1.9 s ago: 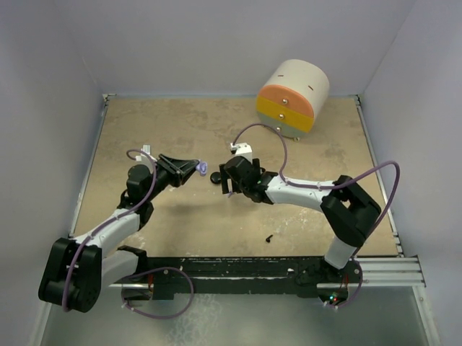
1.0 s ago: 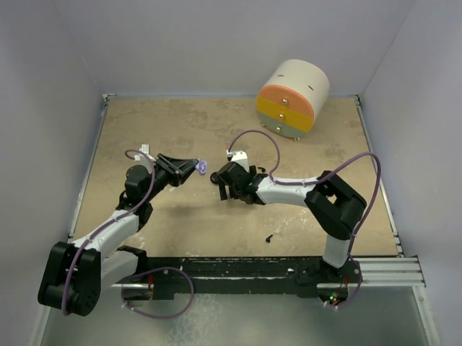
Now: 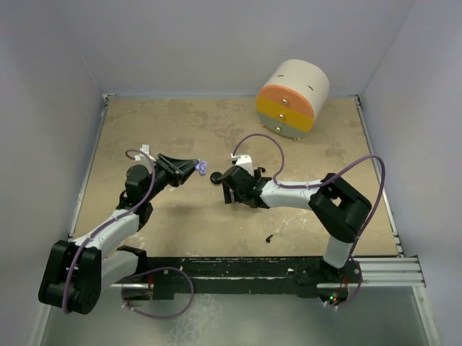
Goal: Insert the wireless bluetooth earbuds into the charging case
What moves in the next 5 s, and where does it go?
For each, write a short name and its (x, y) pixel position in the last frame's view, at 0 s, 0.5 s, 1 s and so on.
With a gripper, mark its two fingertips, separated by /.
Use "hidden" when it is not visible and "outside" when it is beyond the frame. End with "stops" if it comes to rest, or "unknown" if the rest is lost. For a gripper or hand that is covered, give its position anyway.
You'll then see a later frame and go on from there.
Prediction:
purple charging case: (201, 168) (201, 168) (201, 168) (201, 168) (201, 168) (201, 167) (200, 167) (201, 167) (208, 163) (219, 156) (224, 151)
robot's left gripper: (196, 164)/(197, 161) (196, 164)/(197, 161) (196, 164)/(197, 161) (196, 164)/(197, 161) (196, 164)/(197, 161) (196, 164)/(196, 161) (196, 164)/(196, 161) (196, 164)/(196, 161) (200, 161)/(200, 157) (217, 156)/(217, 152) (220, 147)/(219, 143)
robot's right gripper: (230, 194)/(252, 191) (230, 194)/(248, 190) (225, 193)/(239, 190) (226, 192)/(236, 190) (225, 191)/(233, 189) (226, 191)/(233, 190) (228, 191)/(231, 190) (231, 185)/(234, 185) (238, 140)/(241, 140) (233, 129)/(236, 129) (230, 133)/(233, 131)

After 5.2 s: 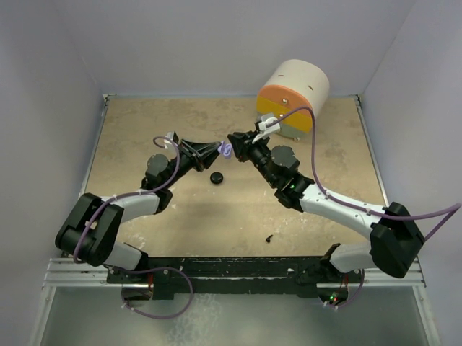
purple charging case: (225, 149) (226, 148) (227, 147) (227, 147) (227, 146) (229, 139) (227, 131) (223, 137) (221, 141) (220, 140) (210, 144)
robot's left gripper: (222, 147)/(220, 143) (224, 146)/(222, 142) (225, 144)/(224, 141) (225, 144)/(224, 141) (225, 144)/(224, 140) (225, 142)/(224, 138) (223, 129)/(223, 125) (218, 135)/(218, 131) (216, 141)/(216, 137) (216, 142)/(216, 138) (203, 147)/(203, 143)
robot's right gripper: (229, 134)/(232, 133) (228, 134)/(231, 132) (228, 136)/(231, 135) (228, 140)/(231, 139) (226, 141)/(235, 136) (241, 135)/(264, 131) (230, 166)/(255, 160) (220, 159)/(244, 153) (217, 149)/(242, 144) (232, 142)/(257, 141) (242, 149)/(268, 149)

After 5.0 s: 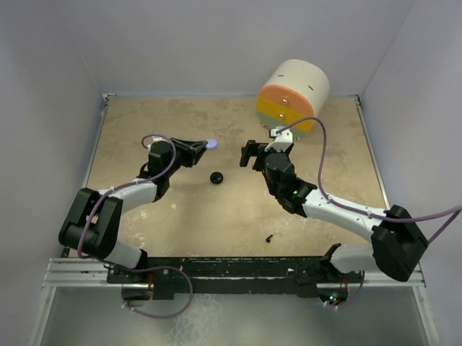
purple charging case: (211, 144) (199, 145) (192, 150) (189, 153) stops
robot's left gripper: (206, 146)/(206, 142) (193, 143)/(195, 140) (185, 151)/(188, 147) (170, 152)/(177, 141) (163, 159)/(170, 149) (165, 167)/(172, 157) (165, 168)/(172, 158) (166, 169)/(172, 158) (166, 169)/(172, 158) (171, 170)/(177, 161) (181, 170)/(187, 161)
robot's right gripper: (243, 147)/(268, 147) (240, 161)/(265, 159) (234, 175)/(257, 172) (205, 175)/(228, 171) (207, 176)/(229, 172) (216, 180)/(239, 178) (217, 181)/(239, 177) (216, 181)/(233, 177) (218, 180)/(231, 177) (220, 178)/(232, 175) (224, 176)/(235, 169)

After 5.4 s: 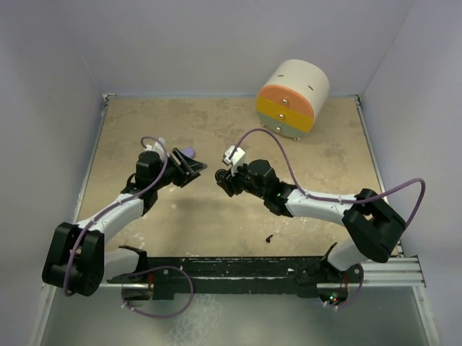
robot's left gripper: (199, 173)/(205, 165) (206, 172)/(211, 165) (209, 179)/(214, 174) (211, 178)/(216, 173) (214, 177)/(215, 175) (214, 175)/(216, 174) (217, 169)/(219, 167) stops
robot's right gripper: (218, 181)/(226, 171) (217, 183)/(225, 174) (215, 182)/(223, 173) (214, 182)/(222, 173) (214, 182)/(222, 173) (214, 181)/(230, 164) (233, 162)/(256, 153) (230, 165)/(252, 156) (224, 174)/(242, 159) (221, 172)/(234, 159) (220, 173)/(232, 161)

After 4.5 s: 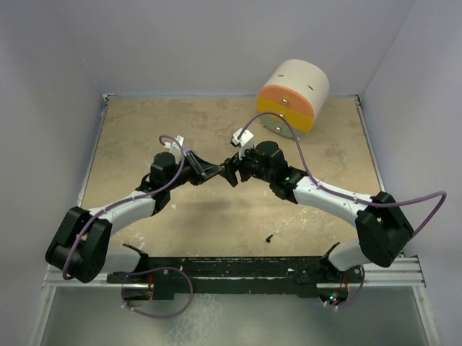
robot's right gripper: (221, 172)/(234, 159) (220, 173)/(232, 161) (219, 174)/(230, 163) (220, 174)/(228, 165) (220, 174)/(228, 165) (220, 174)/(228, 165) (220, 174)/(228, 165) (218, 175)/(229, 164) (228, 157)/(249, 145) (232, 157)/(255, 148) (229, 167)/(251, 158)

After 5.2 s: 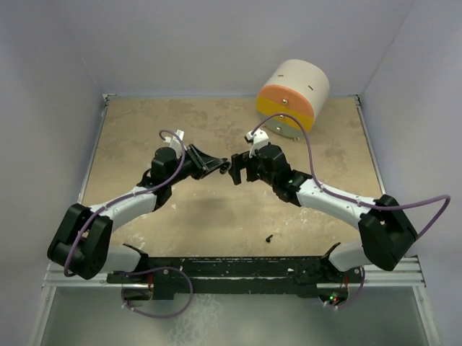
black charging case: (224, 166) (223, 165) (217, 159) (205, 154) (203, 160) (204, 165) (201, 177) (202, 183) (205, 183) stops
robot's left gripper: (221, 163)/(223, 161) (221, 163)/(223, 160) (216, 158)/(218, 156) (200, 151)/(202, 148) (199, 158)/(201, 156) (200, 162)/(202, 159) (197, 174)/(198, 172) (198, 180)/(200, 177) (201, 181)/(203, 178) (203, 179)/(206, 177) (204, 178)/(207, 176)
robot's right gripper: (229, 170)/(251, 161) (228, 170)/(250, 161) (233, 171)/(255, 164) (255, 174)/(278, 174) (257, 168)/(280, 169) (244, 182)/(268, 182) (229, 238)/(253, 242) (241, 252)/(266, 262) (247, 243)/(270, 257) (254, 223)/(275, 238) (253, 222)/(274, 235)

